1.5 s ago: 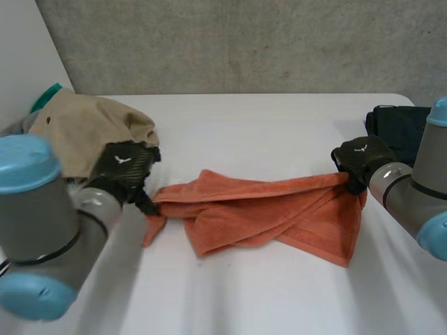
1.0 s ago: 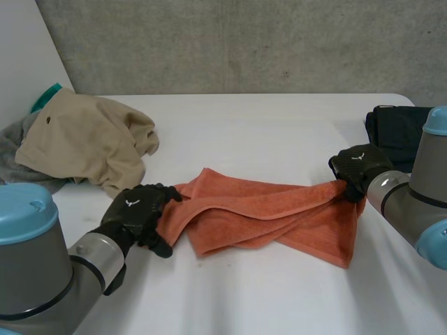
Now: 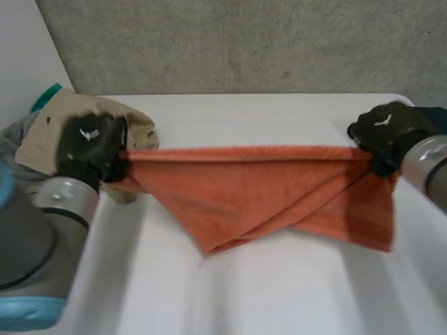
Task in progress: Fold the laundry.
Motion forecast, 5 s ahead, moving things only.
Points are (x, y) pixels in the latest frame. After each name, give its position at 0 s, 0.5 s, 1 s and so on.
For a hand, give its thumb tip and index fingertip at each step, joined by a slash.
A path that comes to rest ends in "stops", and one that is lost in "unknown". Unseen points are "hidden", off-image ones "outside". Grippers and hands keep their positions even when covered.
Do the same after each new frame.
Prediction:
orange towel: (257, 192) (258, 136) (260, 81) (261, 158) (260, 165) (262, 190) (270, 205) (276, 189) (280, 193) (302, 197) (318, 203)
left robot hand: (122, 174)/(126, 150) (126, 139)/(132, 110) (130, 103)/(139, 70) (134, 194)/(146, 162) (122, 206)/(136, 170) (113, 223)/(134, 184) (128, 202)/(148, 167) (156, 157)/(170, 121) (153, 159)/(172, 105) (147, 179)/(168, 118) (145, 196)/(166, 131)
right robot hand: (377, 173)/(355, 141) (377, 135)/(358, 104) (377, 96)/(362, 66) (374, 192)/(360, 166) (382, 204)/(370, 177) (413, 222)/(394, 197) (418, 210)/(397, 186) (399, 176)/(385, 145) (407, 193)/(396, 143) outside (442, 191)/(437, 171)

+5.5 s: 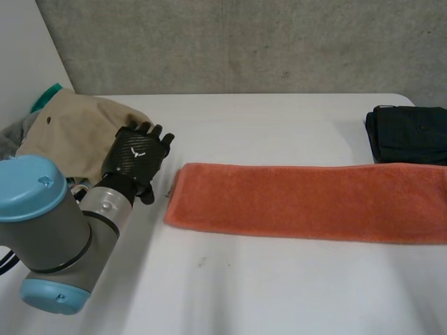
orange towel: (318, 203) (332, 204) (303, 205) (275, 206) (279, 204) (247, 207) (251, 207) (247, 208) (240, 203) (264, 161) (331, 113)
left robot hand: (149, 201)/(171, 136) (150, 202)/(172, 136) (163, 189)/(186, 120) (177, 176)/(200, 103) (205, 189)/(233, 117) (176, 169)/(191, 93) (233, 218)/(241, 158) (215, 202)/(235, 138) (248, 194)/(287, 125) (241, 182)/(282, 114) (236, 165)/(277, 92)
right robot hand: outside outside outside (307, 214)/(278, 155) (358, 205)/(339, 174) (249, 221)/(212, 164) (291, 217)/(277, 158) (284, 228)/(261, 168) (263, 245)/(235, 190) (283, 180)/(262, 138) (318, 107)/(305, 70)

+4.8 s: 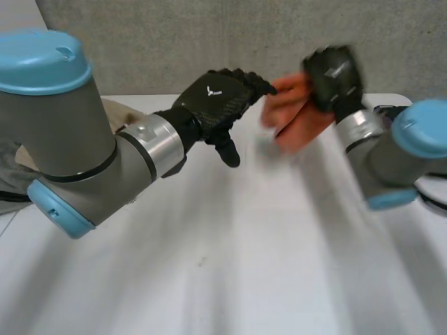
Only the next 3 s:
orange towel: (306, 110) (369, 118) (419, 124) stops
beige shorts: (91, 141) (91, 141) (91, 141) (91, 141) (114, 150) (218, 186) (281, 207)
left robot hand: (235, 164)/(275, 91) (238, 166)/(279, 93) (242, 165)/(285, 90) (202, 121)/(233, 37) (91, 141)/(106, 98) (171, 177)/(192, 125) (219, 199)/(243, 141)
right robot hand: (318, 107)/(305, 70) outside outside outside (336, 183)/(310, 120) (345, 187)/(317, 122) (350, 188)/(322, 123)

